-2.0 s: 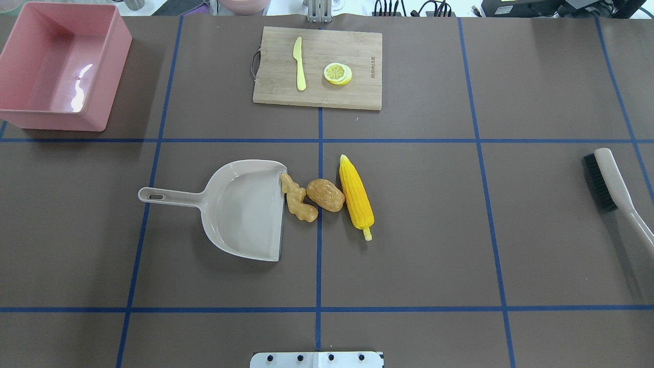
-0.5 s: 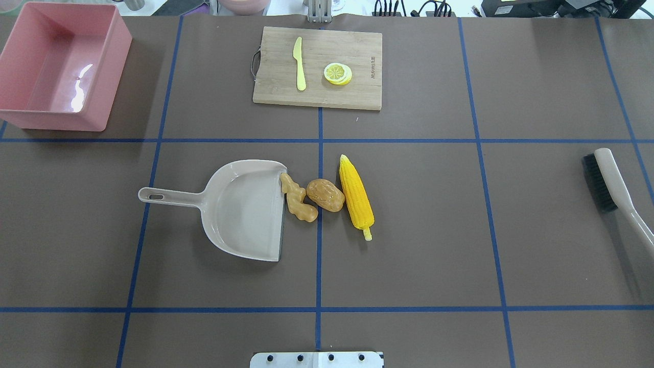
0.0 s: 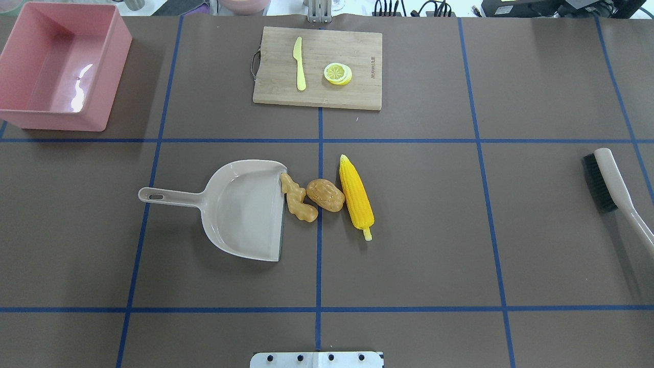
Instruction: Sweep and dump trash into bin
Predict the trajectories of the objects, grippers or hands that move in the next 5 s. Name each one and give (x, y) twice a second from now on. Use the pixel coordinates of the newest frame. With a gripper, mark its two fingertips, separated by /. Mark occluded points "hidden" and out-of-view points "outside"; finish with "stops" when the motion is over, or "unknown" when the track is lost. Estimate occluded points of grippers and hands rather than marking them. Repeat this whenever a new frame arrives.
robot's left gripper: outside outside (27, 164)/(47, 199) (41, 161)/(61, 198) (90, 178)/(98, 222) (116, 183)/(119, 227) (141, 182)/(142, 225) (157, 179)/(158, 220) (164, 183)/(165, 222) (168, 186)/(169, 224) (177, 185)/(178, 222)
robot's right gripper: outside outside outside outside outside outside (630, 228)/outside (620, 240)/outside (618, 248)/(652, 242) (625, 248)/(644, 245) (627, 244)/(645, 241)

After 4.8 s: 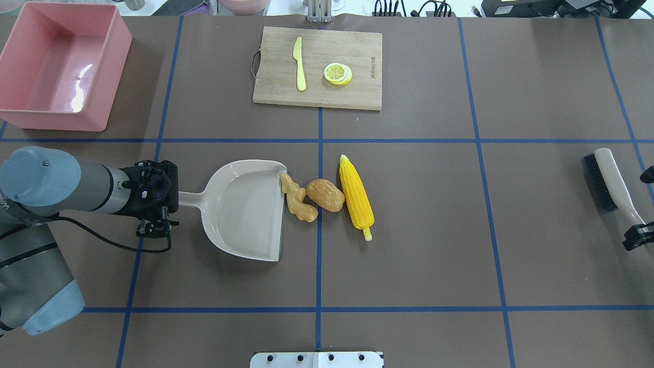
hand brush with black bristles: (618, 196) (619, 196) (620, 195) (615, 185) (586, 152) (533, 128) (486, 144) (439, 159) (403, 178) (394, 200) (381, 206)
robot's right gripper: (625, 247)/(643, 243) (631, 241)/(650, 238) (637, 237)/(648, 234) (635, 229)/(645, 226) (609, 194)/(620, 191) (532, 167)/(542, 163) (472, 174)/(482, 172) (431, 190)/(443, 190) (402, 218)/(414, 217) (395, 240)/(406, 239) (383, 246)/(395, 245)

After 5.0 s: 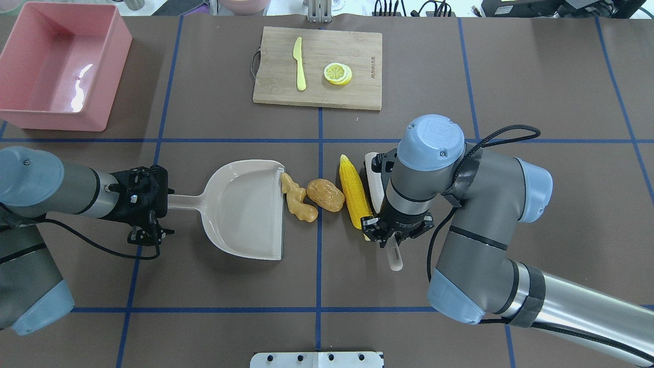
beige dustpan: (233, 209) (233, 209) (233, 209) (233, 209) (233, 209) (231, 207) (230, 206) (230, 206) (230, 206) (229, 200) (227, 191)
hand brush with black bristles: (380, 206) (352, 206) (328, 210) (308, 221) (290, 230) (274, 230) (269, 225) (282, 215) (326, 187) (398, 165) (464, 159)
yellow corn cob: (356, 196) (331, 196) (304, 199) (287, 202) (268, 202) (254, 201) (252, 201) (255, 201) (255, 201) (266, 188) (309, 175)
brown potato: (325, 194) (305, 193) (282, 192) (265, 192) (248, 189) (236, 187) (233, 186) (233, 186) (233, 186) (237, 178) (235, 168)
ginger root: (297, 199) (282, 203) (262, 213) (249, 219) (233, 221) (224, 222) (222, 222) (223, 222) (223, 222) (231, 213) (231, 204)
robot's left gripper: (171, 194)/(170, 231) (170, 194)/(169, 231) (168, 196)/(167, 232) (169, 197)/(168, 233) (170, 195)/(170, 232) (171, 195)/(170, 232) (172, 195)/(171, 232) (170, 194)/(171, 230) (166, 197)/(169, 228) (169, 204)/(170, 219) (165, 194)/(167, 208)
robot's right gripper: (382, 245)/(394, 244) (348, 246)/(359, 245) (321, 249)/(332, 250) (300, 261)/(311, 262) (277, 270)/(288, 271) (260, 271)/(272, 273) (252, 268)/(264, 269) (266, 257)/(278, 260) (313, 227)/(325, 230) (394, 206)/(406, 207) (468, 199)/(480, 199)

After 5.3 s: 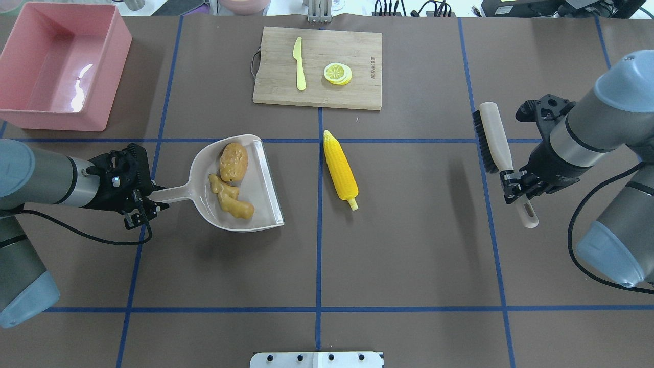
hand brush with black bristles: (501, 158) (485, 171) (458, 174) (433, 171) (409, 169) (378, 177) (353, 188) (330, 196) (314, 199) (302, 200) (290, 200)
yellow corn cob: (340, 169) (369, 160) (377, 157) (378, 156) (379, 155) (349, 163) (324, 171) (298, 177) (286, 181) (278, 181) (266, 181)
robot's right gripper: (505, 201)/(517, 200) (497, 208)/(509, 206) (468, 214)/(478, 211) (441, 199)/(451, 196) (418, 203)/(428, 199) (388, 214)/(398, 210) (362, 226)/(372, 223) (336, 237)/(346, 234) (318, 239)/(329, 236) (303, 240)/(314, 237) (293, 241)/(304, 238)

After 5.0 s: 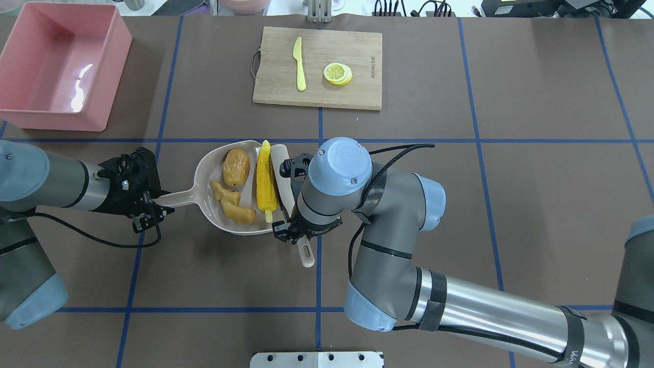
beige dustpan: (229, 189) (230, 189) (232, 188) (233, 188) (234, 187) (237, 184) (240, 183) (241, 183) (241, 183) (241, 183) (230, 185)
hand brush with black bristles: (289, 200) (284, 202) (280, 203) (275, 204) (279, 205) (280, 204) (282, 202) (289, 202) (304, 199) (314, 196) (327, 193)
yellow corn cob: (266, 181) (261, 180) (257, 179) (252, 178) (255, 177) (258, 174) (260, 171) (262, 171) (262, 171) (262, 171) (253, 173)
robot's left gripper: (168, 197)/(171, 210) (168, 196)/(171, 210) (169, 196)/(172, 209) (172, 194)/(174, 208) (173, 194)/(176, 208) (177, 192)/(181, 205) (180, 191)/(183, 204) (181, 191)/(184, 204) (181, 191)/(184, 204) (181, 191)/(184, 204) (173, 193)/(176, 207)
robot's right gripper: (292, 241)/(303, 239) (281, 245)/(292, 243) (269, 244)/(281, 243) (270, 246)/(281, 245) (275, 248)/(287, 247) (274, 247)/(286, 246) (277, 247)/(289, 246) (283, 247)/(296, 247) (297, 246)/(311, 245) (311, 245)/(324, 243) (325, 243)/(339, 241)

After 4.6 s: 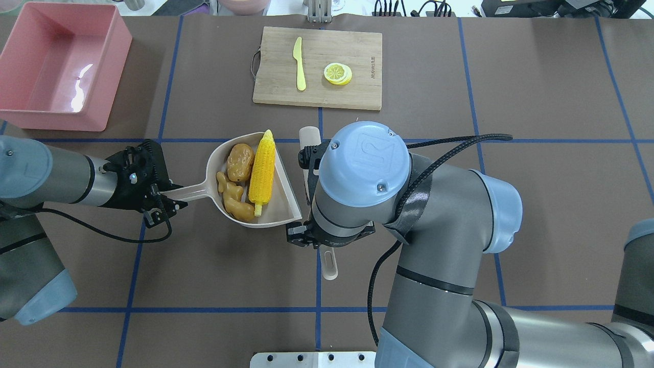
beige dustpan: (241, 183) (227, 186) (190, 171) (150, 154) (56, 117) (5, 102) (5, 98) (8, 93) (14, 99) (15, 101) (12, 94)
hand brush with black bristles: (317, 196) (330, 192) (374, 170) (422, 146) (482, 144) (529, 164) (565, 169) (596, 174) (606, 181) stops
yellow corn cob: (262, 171) (250, 174) (214, 157) (176, 139) (90, 105) hidden hidden (19, 82) (70, 85) (57, 92) (55, 94)
brown potato: (240, 163) (228, 164) (190, 150) (149, 134) (59, 106) hidden hidden hidden (27, 71) (69, 66) (73, 55)
ginger root: (234, 198) (220, 204) (185, 191) (147, 175) (64, 144) hidden hidden hidden (20, 101) (25, 102) (18, 92)
robot's left gripper: (181, 191)/(184, 204) (166, 195)/(169, 209) (136, 191)/(140, 206) (84, 177)/(89, 191) outside outside outside outside outside outside outside
robot's right gripper: (315, 245)/(328, 243) (330, 242)/(343, 240) (363, 225)/(377, 221) (432, 198)/(445, 193) (494, 192)/(508, 188) (537, 209)/(549, 207) (580, 209)/(591, 207) (607, 214)/(618, 212) (618, 223)/(629, 221) stops

